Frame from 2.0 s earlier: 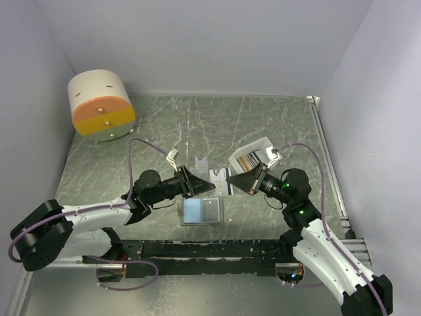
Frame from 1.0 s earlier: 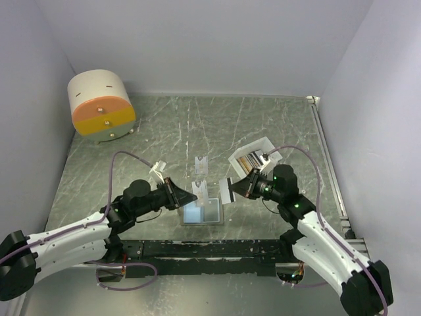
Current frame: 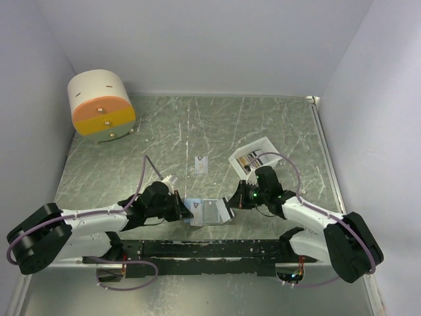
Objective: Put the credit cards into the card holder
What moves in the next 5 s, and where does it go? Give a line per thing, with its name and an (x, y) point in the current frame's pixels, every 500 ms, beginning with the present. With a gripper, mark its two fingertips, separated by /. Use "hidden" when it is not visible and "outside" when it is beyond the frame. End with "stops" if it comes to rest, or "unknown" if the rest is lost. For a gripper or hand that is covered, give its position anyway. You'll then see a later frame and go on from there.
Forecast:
silver credit card: (197, 214) (197, 213) (198, 212) (199, 213) (201, 213) (201, 212) (202, 210) (203, 210) (204, 209) stops
robot's left gripper: (192, 216)/(192, 216) (194, 215)/(194, 215) (195, 211)/(195, 211) (195, 214)/(195, 214) (195, 216)/(195, 216) (194, 214)/(194, 214) (196, 212)/(196, 212) (198, 211)/(198, 211) (192, 210)/(197, 208) (194, 207)/(200, 206) (199, 207)/(205, 206)

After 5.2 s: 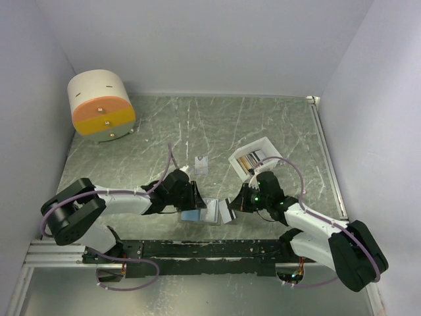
card with black stripe: (227, 211) (227, 208) (222, 208) (217, 208) (213, 209) stops
card holder with blue sleeves: (200, 210) (203, 211) (203, 212) (204, 212) (205, 213) stops
robot's left gripper: (201, 208)/(206, 207) (205, 209)/(210, 209) (208, 207)/(214, 206) (194, 205)/(199, 205) (181, 216)/(182, 216) (183, 215)/(183, 215) (182, 214)/(182, 214) (189, 208)/(189, 208) (188, 213)/(188, 213) stops
robot's right gripper: (229, 207)/(229, 207) (228, 204)/(229, 204) (237, 196)/(238, 196) (225, 197)/(226, 197) (213, 203)/(214, 203) (211, 203)/(212, 203) (213, 203)/(214, 203) (215, 208)/(216, 208) stops

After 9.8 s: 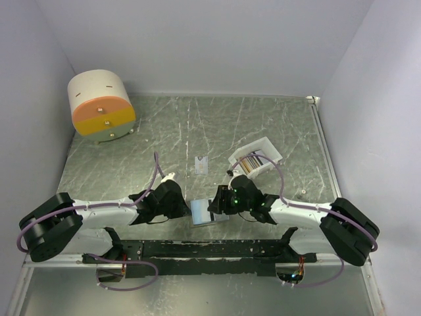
robot's left gripper: (190, 212)/(190, 212) (191, 212)/(191, 212) (191, 212)/(191, 212) (191, 212)/(191, 212) (189, 212)/(189, 212) (188, 206)/(191, 205) (189, 210)/(195, 208) stops
robot's right gripper: (209, 209)/(216, 208) (203, 208)/(210, 208) (202, 209)/(210, 208) (202, 208)/(211, 208) (201, 209)/(209, 208) (206, 207)/(209, 206) (207, 211)/(208, 210) stops

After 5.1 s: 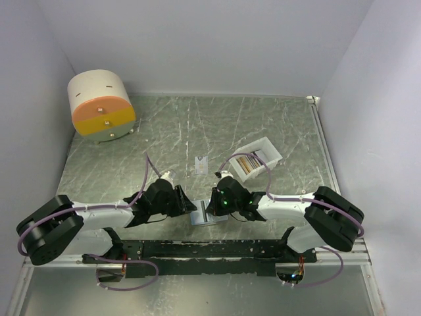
robot's left gripper: (190, 210)/(196, 208) (192, 210)/(197, 208) (197, 206)/(202, 204) (202, 205)/(207, 203) (212, 204)/(217, 203) (216, 201)/(222, 200) (217, 204)/(223, 203) (204, 193)/(213, 193) (187, 188)/(203, 192) (180, 185)/(196, 192) (179, 185)/(195, 192)
robot's right gripper: (207, 210)/(208, 210) (207, 210)/(208, 210) (207, 210)/(210, 209) (213, 202)/(218, 202) (234, 189)/(240, 190) (238, 183)/(246, 184) (238, 179)/(247, 180) (239, 170)/(253, 169) (249, 156)/(260, 154) (253, 157)/(263, 154) (251, 157)/(258, 155)

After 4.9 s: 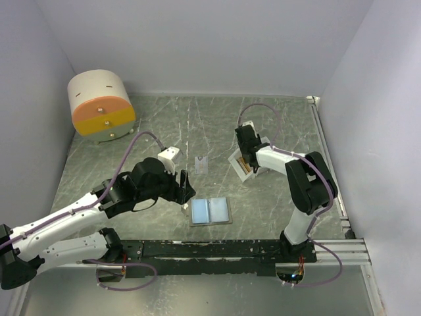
robot's right gripper: (252, 157)/(259, 155) (252, 156)/(254, 155) (250, 155)/(259, 153) (254, 156)/(258, 155) (256, 153)/(257, 152) (259, 152)/(260, 152) (261, 153)/(262, 152) (259, 153)/(260, 152) (256, 154)/(262, 152) (252, 160)/(269, 156) (255, 158)/(259, 157)

